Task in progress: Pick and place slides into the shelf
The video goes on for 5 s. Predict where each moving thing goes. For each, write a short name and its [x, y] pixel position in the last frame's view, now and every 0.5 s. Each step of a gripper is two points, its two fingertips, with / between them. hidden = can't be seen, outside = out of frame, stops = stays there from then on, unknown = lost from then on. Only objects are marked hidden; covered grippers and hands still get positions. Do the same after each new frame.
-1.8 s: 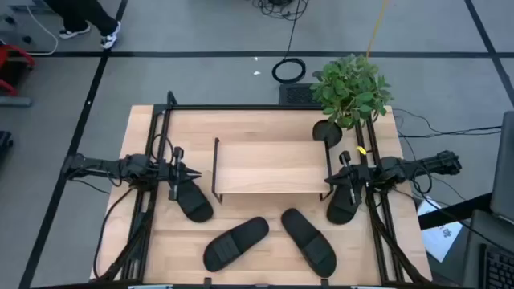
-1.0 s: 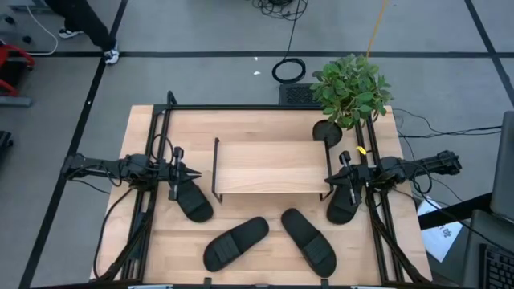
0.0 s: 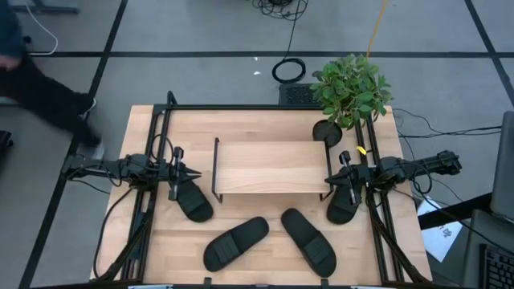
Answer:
robot's left gripper: [201, 174]/[201, 176] [201, 174]/[201, 176] [201, 174]/[201, 176] [201, 174]/[200, 176] [200, 172]/[200, 174] [201, 168]/[201, 170] [193, 162]/[193, 164] stops
robot's right gripper: [325, 181]/[325, 181] [325, 181]/[325, 181] [325, 181]/[325, 181] [327, 178]/[327, 178] [327, 179]/[327, 179] [330, 164]/[331, 154] [337, 164]/[340, 153] [347, 169]/[352, 161] [342, 179]/[348, 171] [345, 182]/[352, 176] [345, 187]/[353, 180]

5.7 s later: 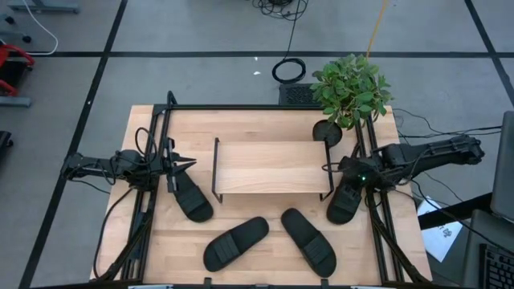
robot's left gripper: [196, 160]/[196, 162] [195, 159]/[195, 162] [196, 160]/[196, 163] [196, 161]/[197, 163] [196, 161]/[197, 163] [197, 161]/[197, 163] [197, 161]/[197, 163] [192, 145]/[193, 147] [183, 139]/[184, 141] stops
robot's right gripper: [338, 194]/[342, 187] [335, 214]/[336, 203] [340, 204]/[341, 198] [327, 215]/[327, 215] [320, 212]/[320, 212] [322, 199]/[322, 199] [326, 194]/[326, 194] [336, 176]/[336, 176] [335, 171]/[335, 171] [348, 159]/[348, 159] [364, 179]/[364, 179]

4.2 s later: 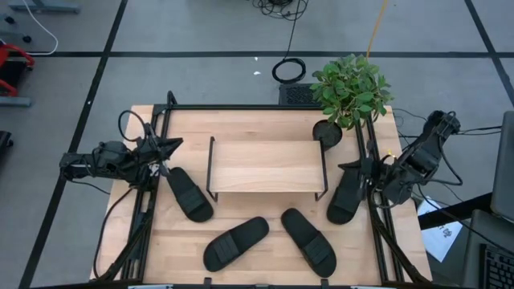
robot's right gripper: [338, 166]/[338, 166] [358, 160]/[358, 160] [364, 178]/[364, 177] [355, 190]/[358, 182] [348, 196]/[351, 187] [343, 200]/[347, 193] [346, 205]/[349, 197] [348, 208]/[349, 204] [347, 204]/[348, 204] [358, 204]/[358, 204] [352, 209]/[352, 209]

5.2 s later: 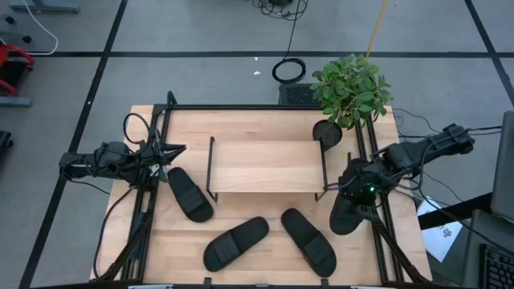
black slide sandal: [349, 197] [345, 200] [333, 192] [318, 164] [300, 149] [288, 141] [290, 123] [294, 131] [297, 147] [300, 162] [302, 166]
robot's right gripper: [352, 215]/[352, 215] [352, 217]/[352, 217] [340, 218]/[340, 218] [323, 182]/[322, 181] [304, 168]/[304, 168] [296, 157]/[296, 157] [293, 139]/[292, 138] [297, 156]/[297, 155] [304, 168]/[304, 168] [302, 172]/[302, 172] [303, 174]/[303, 174]

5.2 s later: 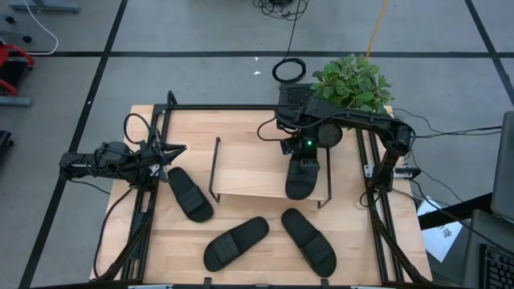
black slide sandal: [303, 167] [303, 163] [303, 158] [303, 153] stops
robot's left gripper: [186, 146]/[187, 148] [186, 146]/[187, 148] [186, 146]/[187, 148] [186, 146]/[187, 148] [186, 146]/[187, 148] [186, 146]/[187, 148] [186, 146]/[187, 148] [186, 146]/[187, 148] [186, 146]/[187, 148] [186, 145]/[186, 147] [172, 129]/[173, 131]
robot's right gripper: [305, 173]/[305, 171] [306, 170]/[304, 163] [304, 164]/[302, 153] [302, 159]/[300, 147] [302, 160]/[301, 147] [300, 152]/[298, 140] [291, 147]/[291, 146] [302, 155]/[302, 155] [318, 177]/[318, 177] [313, 186]/[313, 186] [316, 189]/[316, 189]

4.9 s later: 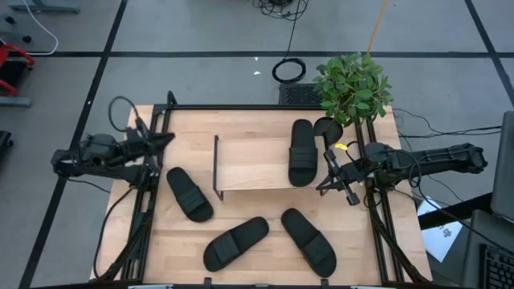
black slide sandal: [190, 195] [190, 195] [190, 195] [190, 195] [190, 195] [191, 196] [194, 197] [196, 202] [198, 191] [211, 168] [224, 144]
robot's left gripper: [175, 133]/[176, 135] [170, 145]/[170, 145] [188, 173]/[188, 173] [186, 181]/[190, 186] [184, 178]/[192, 188] [192, 194]/[195, 203] [197, 201]/[198, 209] [199, 206]/[199, 206] [190, 197]/[190, 197] [199, 176]/[199, 176] [216, 154]/[216, 154]

